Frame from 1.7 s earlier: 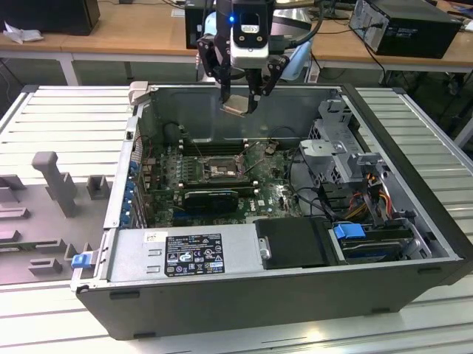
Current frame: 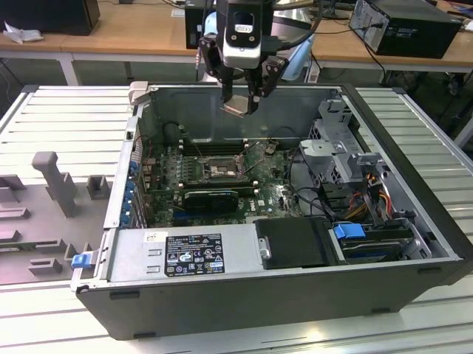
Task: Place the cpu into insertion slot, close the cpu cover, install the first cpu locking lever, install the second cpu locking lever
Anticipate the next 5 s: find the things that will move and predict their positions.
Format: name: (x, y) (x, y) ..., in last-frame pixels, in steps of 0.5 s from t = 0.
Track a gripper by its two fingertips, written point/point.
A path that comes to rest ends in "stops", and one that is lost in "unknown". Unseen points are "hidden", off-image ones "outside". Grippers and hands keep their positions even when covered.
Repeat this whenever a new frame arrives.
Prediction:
gripper: (250, 121)/(228, 111) (251, 121)/(229, 111) (251, 121)/(229, 111) (251, 122)/(230, 111) (251, 122)/(231, 111) (251, 123)/(232, 111) (251, 123)/(232, 111) (251, 124)/(233, 111) (250, 125)/(235, 111) stops

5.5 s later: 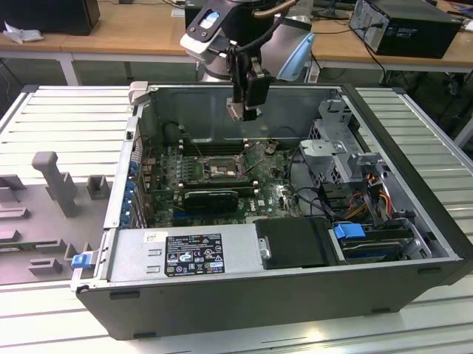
square silver CPU: (243, 109) (243, 113) (243, 118) (241, 121) (232, 122) (230, 125) (229, 127) (227, 130) (226, 133) (224, 136) (224, 140)
gripper: (248, 129)/(240, 113) (247, 131)/(243, 115) (246, 134)/(243, 118) (242, 140)/(240, 124) (232, 141)/(231, 125) (231, 142)/(229, 126) (229, 146)/(228, 130) (228, 150)/(226, 134) (228, 151)/(226, 135) (225, 154)/(223, 138) (225, 159)/(223, 142)

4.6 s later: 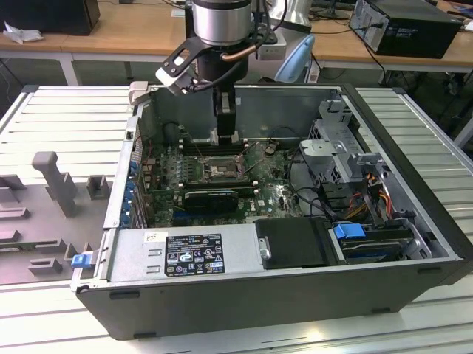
square silver CPU: (224, 136) (224, 141) (224, 145) (223, 150) (222, 155) (222, 157) (222, 161) (222, 166) stops
gripper: (225, 155)/(223, 139) (224, 159)/(223, 143) (224, 163)/(222, 147) (224, 168)/(222, 152) (224, 171)/(221, 155) (223, 174)/(221, 158) (222, 178)/(220, 162) (222, 182)/(220, 166) stops

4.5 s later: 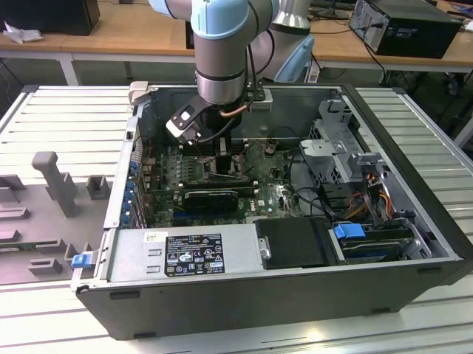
gripper: (222, 184)/(221, 169) (222, 184)/(221, 169) (223, 185)/(221, 168) (223, 184)/(221, 166) (222, 177)/(221, 168) (222, 171)/(222, 171) (222, 169)/(222, 169) (223, 167)/(223, 167) (226, 167)/(226, 167) (226, 166)/(226, 165) (226, 163)/(226, 163)

